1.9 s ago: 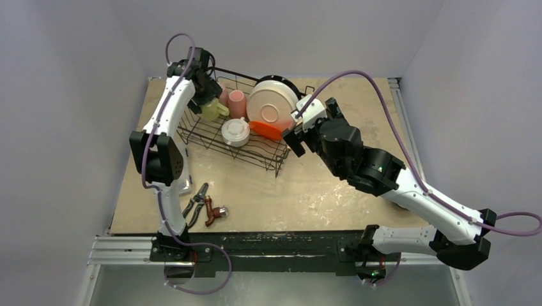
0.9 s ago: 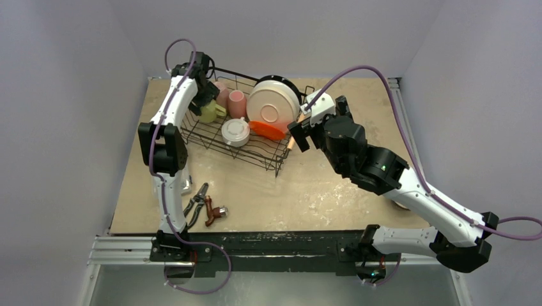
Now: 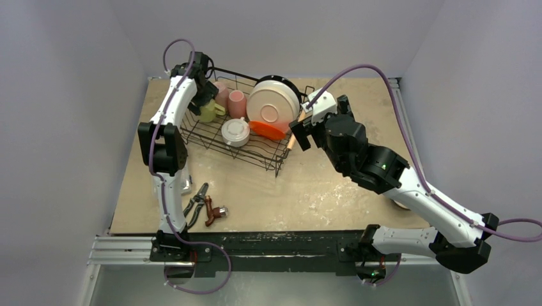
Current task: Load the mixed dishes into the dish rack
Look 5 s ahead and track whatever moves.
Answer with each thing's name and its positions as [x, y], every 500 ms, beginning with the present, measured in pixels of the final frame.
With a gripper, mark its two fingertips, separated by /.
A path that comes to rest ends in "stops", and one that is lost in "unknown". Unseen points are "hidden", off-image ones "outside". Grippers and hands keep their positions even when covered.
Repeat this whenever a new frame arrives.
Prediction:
robot's left gripper: [201, 113]/[212, 100] [205, 112]/[218, 95] [205, 115]/[218, 97] [203, 110]/[217, 92] [200, 108]/[218, 90] [188, 111]/[213, 97] [200, 120]/[225, 111] [206, 119]/[231, 114] [199, 100]/[225, 95] [199, 99]/[221, 99] [194, 101]/[217, 102]
robot's right gripper: [302, 125]/[332, 108] [303, 124]/[334, 108] [303, 125]/[333, 109] [301, 125]/[332, 110] [312, 114]/[344, 106] [362, 117]/[389, 128] [378, 155]/[401, 172] [373, 171]/[395, 187] [364, 131]/[389, 145] [358, 139]/[384, 151] [355, 142]/[381, 153]

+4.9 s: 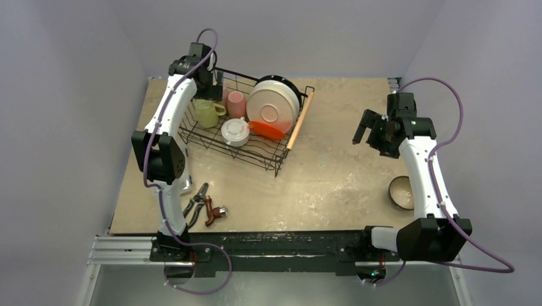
light green mug: [208, 113] [207, 114] [208, 115] [208, 115] [208, 115] [206, 115] [206, 108] [241, 132] [254, 140] [261, 148] [267, 149]
robot's left gripper: [193, 100]/[217, 101] [194, 106]/[218, 108] [195, 106]/[217, 107] [194, 106]/[218, 107] [197, 109]/[216, 110] [194, 111]/[213, 110] [192, 102]/[212, 98] [226, 124]/[247, 124] [242, 135]/[262, 134] [247, 148]/[267, 143] [256, 151]/[275, 144]
robot's right gripper: [355, 142]/[381, 153] [355, 143]/[381, 154] [354, 143]/[380, 154] [354, 143]/[380, 154] [353, 143]/[379, 154] [353, 143]/[378, 154] [351, 142]/[377, 153] [350, 148]/[375, 159] [349, 148]/[374, 159] [340, 152]/[365, 160] [337, 153]/[362, 161]

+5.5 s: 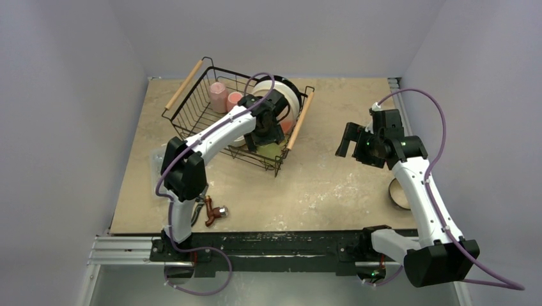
blue bowl with beige interior: [403, 193] [403, 193] [403, 193] [402, 191] [397, 186] [393, 182] [378, 153] [339, 84] [293, 78] [291, 92] [289, 93]
robot's left gripper: [258, 151]/[276, 145] [259, 153]/[283, 144] [253, 146]/[279, 138] [212, 124]/[241, 122] [209, 123]/[238, 124] [208, 123]/[237, 124] [212, 124]/[240, 125] [220, 124]/[244, 119] [256, 107]/[270, 101] [266, 74]/[292, 98] [271, 80]/[299, 98]
robot's right gripper: [337, 153]/[363, 161] [337, 154]/[362, 162] [338, 154]/[364, 161] [368, 147]/[392, 162] [383, 169]/[405, 185] [380, 174]/[384, 178] [367, 142]/[368, 143] [339, 76]/[339, 77] [295, 66]/[294, 68] [292, 75]/[291, 77] [290, 79]/[290, 81]

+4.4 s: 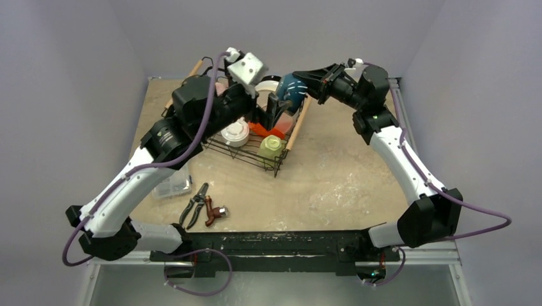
robot's left gripper: [262, 78]/[288, 102] [272, 76]/[299, 95] [271, 97]/[297, 112] [263, 97]/[291, 113] [267, 98]/[288, 112] [263, 99]/[283, 113] [239, 97]/[261, 106] [201, 100]/[222, 110] [204, 99]/[221, 110] [196, 110]/[212, 120] [192, 115]/[207, 125]
robot's right gripper: [294, 74]/[293, 76] [290, 79]/[289, 82] [286, 82]/[285, 84] [282, 83]/[281, 85] [280, 81]/[280, 84] [279, 75]/[276, 87] [271, 70]/[270, 94] [326, 83]/[333, 104] [340, 107]/[354, 124] [343, 110]/[357, 127] [344, 114]/[358, 130]

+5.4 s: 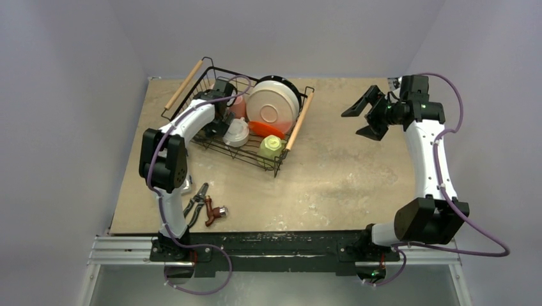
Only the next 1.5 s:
robot's left gripper: [193, 122]/[214, 134] [195, 121]/[219, 130] [189, 100]/[218, 97] [130, 87]/[165, 88]
robot's right gripper: [343, 114]/[357, 131] [344, 118]/[358, 135] [350, 96]/[373, 109] [396, 81]/[423, 96]

